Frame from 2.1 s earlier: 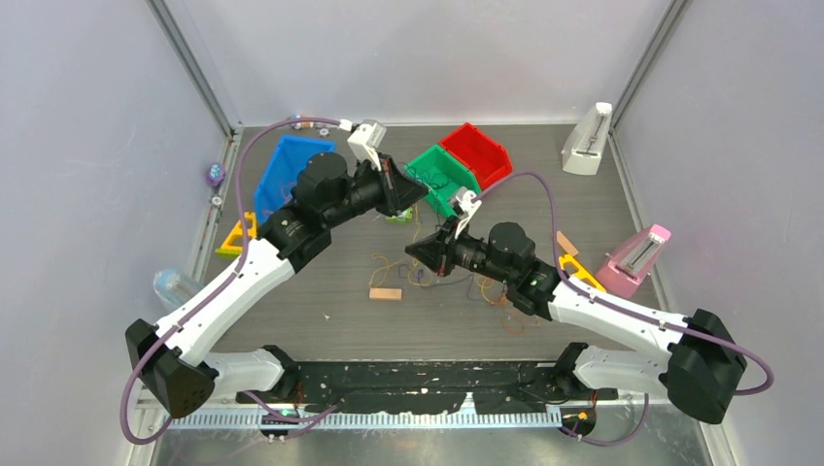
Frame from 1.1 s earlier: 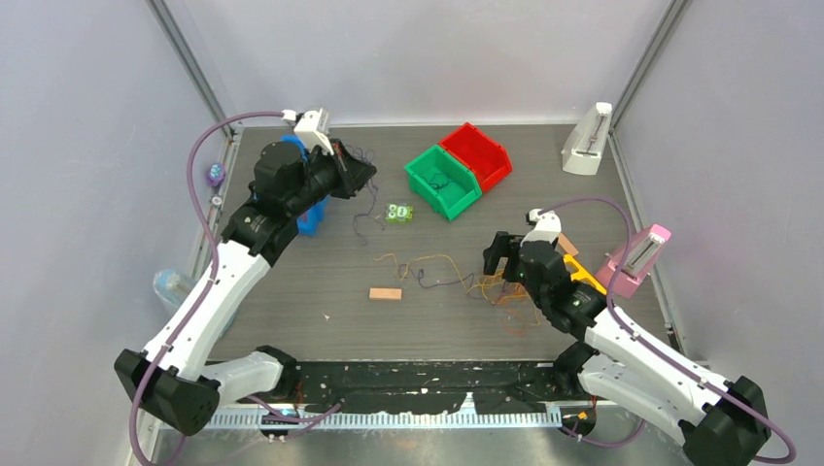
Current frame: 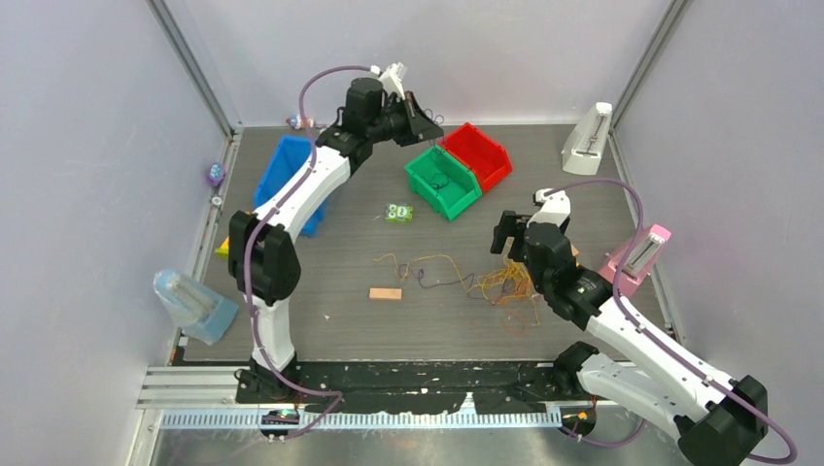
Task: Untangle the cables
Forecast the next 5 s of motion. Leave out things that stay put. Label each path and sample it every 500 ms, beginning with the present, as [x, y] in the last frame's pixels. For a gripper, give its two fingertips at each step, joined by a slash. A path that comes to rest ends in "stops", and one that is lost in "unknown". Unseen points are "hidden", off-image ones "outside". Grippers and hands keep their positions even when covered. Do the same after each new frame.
dark purple cable: [436, 142] [438, 179] [440, 182] [439, 183] [433, 188] [419, 195] [416, 201] stops
yellow cable: [444, 273] [444, 273] [444, 273] [444, 273] [444, 273] [444, 273] [444, 273] [444, 273] [446, 272] [451, 267] [457, 262]
yellow cable: [512, 281] [512, 281] [512, 280] [512, 277] [512, 277] [512, 277] [511, 279] [510, 284] [507, 282] [497, 267] [488, 251]
orange cable: [515, 304] [515, 304] [515, 304] [515, 304] [515, 304] [515, 304] [515, 304] [515, 305] [513, 304] [505, 293] [497, 283]
green bin: [443, 182] [443, 182] [445, 183] [443, 182] [436, 184] [424, 191] [420, 197] stops
red bin: [476, 156] [476, 156] [476, 156] [476, 156] [475, 166] [470, 184] [467, 191] stops
robot's left gripper: [442, 131]/[443, 131] [441, 162]/[442, 161] [419, 172]/[443, 163] [371, 195]/[404, 192] [341, 252]/[374, 249] [337, 256]/[369, 257] [358, 269]/[388, 277] [364, 260]/[394, 273] [365, 256]/[395, 270] [384, 263]/[408, 277] [400, 271]/[417, 287]
robot's right gripper: [497, 228]/[533, 231] [495, 228]/[530, 231] [486, 235]/[519, 236] [449, 193]/[475, 193] [438, 195]/[460, 194] [408, 218]/[429, 214] [448, 231]/[483, 224] [499, 272]/[535, 277] [504, 282]/[513, 283] [491, 275]/[493, 275] [498, 261]/[500, 261]

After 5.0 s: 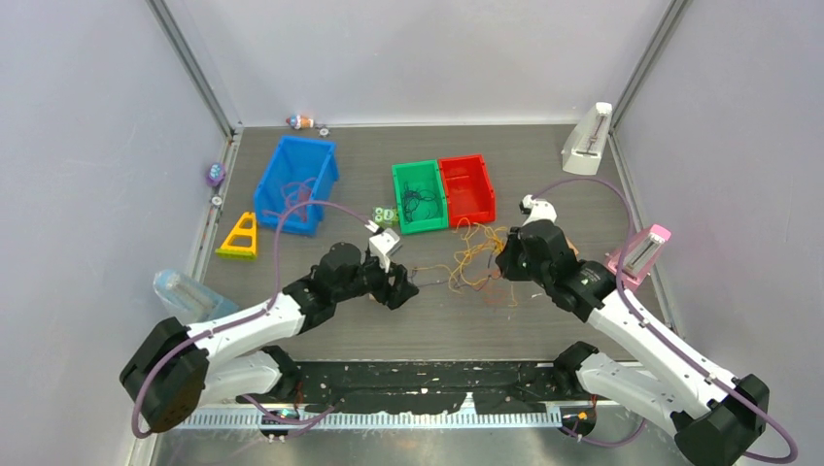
dark purple cable: [453, 275] [458, 275] [463, 277] [465, 283] [482, 289] stops
yellow cable: [457, 261] [462, 257] [468, 255] [447, 245] [397, 215] [405, 188] [434, 162] [465, 139] [466, 176] [469, 190] [476, 196]
yellow cable: [487, 250] [484, 247] [482, 246] [510, 266] [538, 293] [546, 299] stops
orange cable: [496, 282] [492, 277] [491, 277] [517, 292] [544, 314] [550, 319] stops
robot's left gripper: [401, 271]/[418, 288] [426, 253]/[442, 270] [442, 270]/[454, 282] [432, 266]/[433, 266] [370, 215]/[371, 215] [389, 168]/[390, 168] [438, 124]/[438, 124] [474, 89]/[475, 89] [467, 159]/[467, 159] [466, 186]/[468, 186] [445, 183]/[468, 182]
robot's right gripper: [498, 260]/[500, 260] [495, 258]/[497, 257] [495, 257]/[497, 257] [524, 262]/[526, 263] [544, 276]/[569, 288] [511, 264]/[549, 272] [507, 243]/[545, 250] [516, 226]/[556, 232] [521, 222]/[562, 229] [522, 222]/[563, 230] [528, 241]/[568, 253]

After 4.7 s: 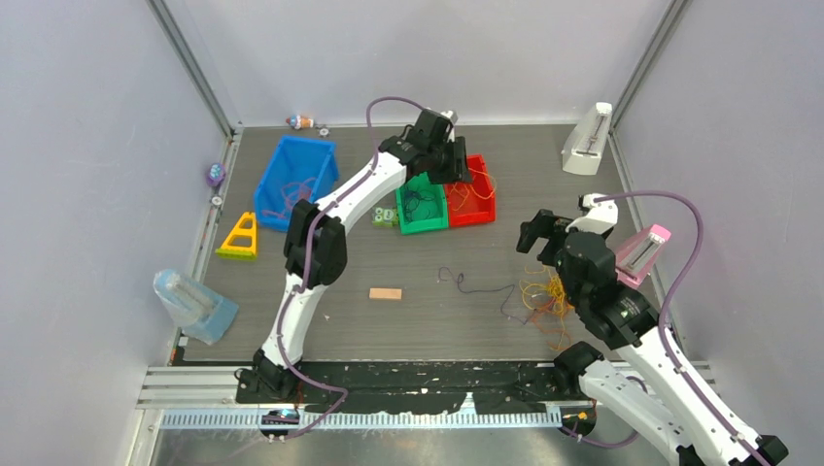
robot's left gripper: [457, 181]/[471, 180] [433, 180]/[459, 181] [385, 230]/[410, 239] [356, 245]/[381, 253] [351, 244]/[376, 252] stops
robot's right gripper: [524, 225]/[564, 233] [536, 258]/[572, 274] [500, 237]/[533, 241] [499, 220]/[517, 219] [502, 209]/[503, 209] [476, 186]/[479, 185] [481, 206]/[506, 199] [487, 213]/[507, 208] [495, 208]/[496, 208] [477, 193]/[478, 192] [470, 190]/[472, 190]

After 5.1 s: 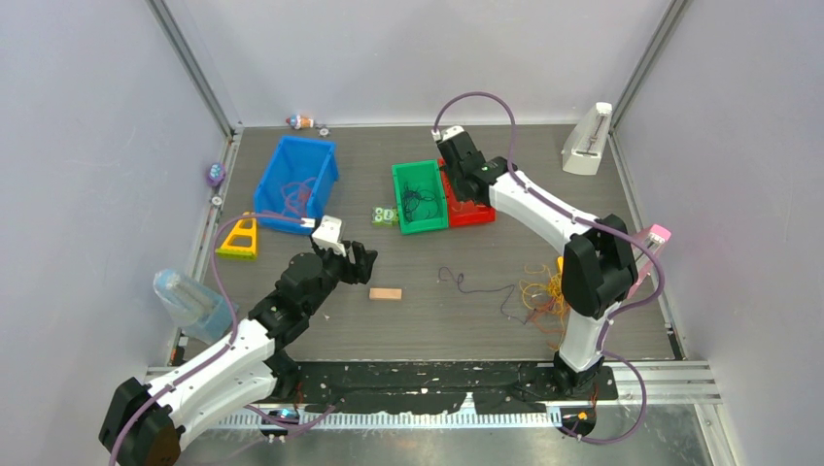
dark purple cable: [487, 291] [487, 291] [487, 291] [487, 291] [487, 291] [487, 291] [487, 291] [481, 290] [467, 286] [454, 283] [425, 288]
yellow cable: [547, 295] [547, 295] [547, 295] [547, 295] [547, 295] [547, 295] [548, 296] [538, 295] [511, 284] [485, 274] [434, 302]
orange cable: [550, 319] [550, 319] [550, 319] [550, 319] [550, 319] [550, 319] [550, 319] [541, 317] [517, 310] [494, 304] [446, 314]
robot's left gripper: [350, 243]/[375, 250] [350, 242]/[375, 249] [350, 243]/[375, 250] [350, 243]/[375, 250] [350, 243]/[375, 250] [350, 243]/[376, 251] [347, 242]/[382, 253] [354, 250]/[387, 264] [365, 261]/[395, 278] [372, 260]/[399, 280] [380, 267]/[405, 288]
robot's right gripper: [467, 190]/[468, 189] [455, 187]/[457, 187] [468, 188]/[469, 188] [463, 193]/[467, 192] [462, 177]/[478, 174] [467, 170]/[503, 166] [515, 226]/[554, 233] [542, 269]/[577, 288] [532, 284]/[566, 304] [510, 283]/[512, 284] [450, 277]/[480, 274]

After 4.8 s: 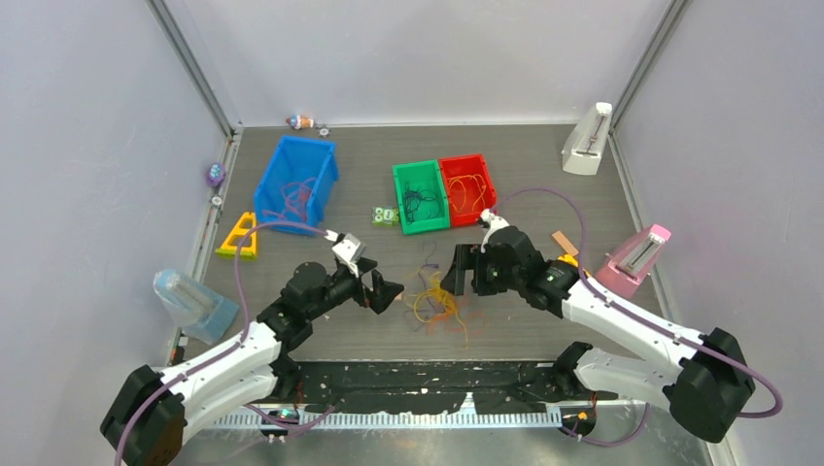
dark purple cable: [426, 286] [422, 292] [421, 294] [421, 295] [421, 295] [423, 291] [440, 287] [456, 284] [457, 283] [458, 284] [447, 273]
yellow cable: [435, 303] [431, 301] [429, 302] [427, 303] [426, 303] [433, 297] [453, 290] [466, 288] [464, 287] [465, 287] [449, 272]
orange cable: [445, 313] [447, 317] [447, 318] [447, 318] [447, 318] [459, 306] [494, 306] [517, 309] [514, 303] [511, 300] [520, 288]
robot's left gripper: [377, 264]/[403, 284] [389, 269]/[410, 288] [394, 273]/[413, 286] [400, 275]/[417, 286] [408, 275]/[421, 284] [417, 284]/[417, 284] [393, 276]/[393, 277] [367, 262]/[368, 262] [405, 272]/[422, 290] [433, 276]/[446, 293] [406, 274]/[406, 275]
robot's right gripper: [444, 283]/[473, 282] [455, 281]/[474, 278] [436, 299]/[447, 295] [431, 299]/[439, 296] [428, 301]/[436, 297] [444, 287]/[445, 287] [500, 274]/[501, 274] [529, 278]/[530, 278] [509, 268]/[510, 268] [505, 270]/[506, 270] [551, 268]/[552, 269]

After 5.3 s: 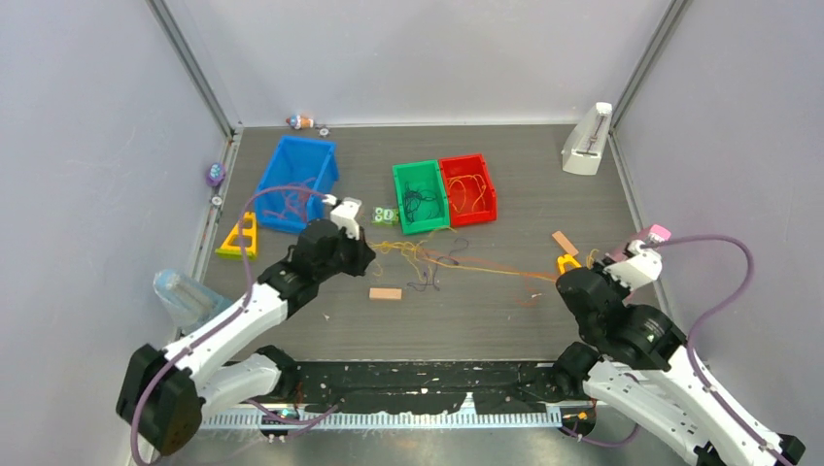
dark purple cable: [435, 261] [413, 264] [410, 266] [403, 263] [385, 262] [352, 261] [340, 264] stops
yellow cable: [431, 256] [413, 264] [403, 270] [380, 261] [369, 263] [346, 266] [338, 270] [339, 269] [345, 259] [355, 251] [367, 252]
orange cable: [530, 277] [584, 291] [529, 306] [514, 306] [511, 303] [486, 290] [456, 290] [453, 291] [482, 271] [528, 247] [597, 220]
robot's left gripper: [373, 253]/[374, 253] [347, 252]/[347, 252] [348, 253]/[349, 253] [324, 247]/[325, 247] [310, 249]/[311, 248] [275, 251]/[276, 251] [298, 252]/[299, 251] [297, 250]/[298, 249] [294, 250]/[295, 249] [281, 251]/[282, 251] [281, 261]/[282, 261]
robot's right gripper: [584, 273]/[585, 274] [598, 277]/[600, 278] [522, 265]/[562, 275] [508, 287]/[546, 296] [513, 290]/[541, 300] [559, 276]/[560, 277] [493, 274]/[528, 278] [462, 290]/[494, 278] [474, 280]/[476, 279] [576, 248]/[577, 249] [649, 233]/[650, 234]

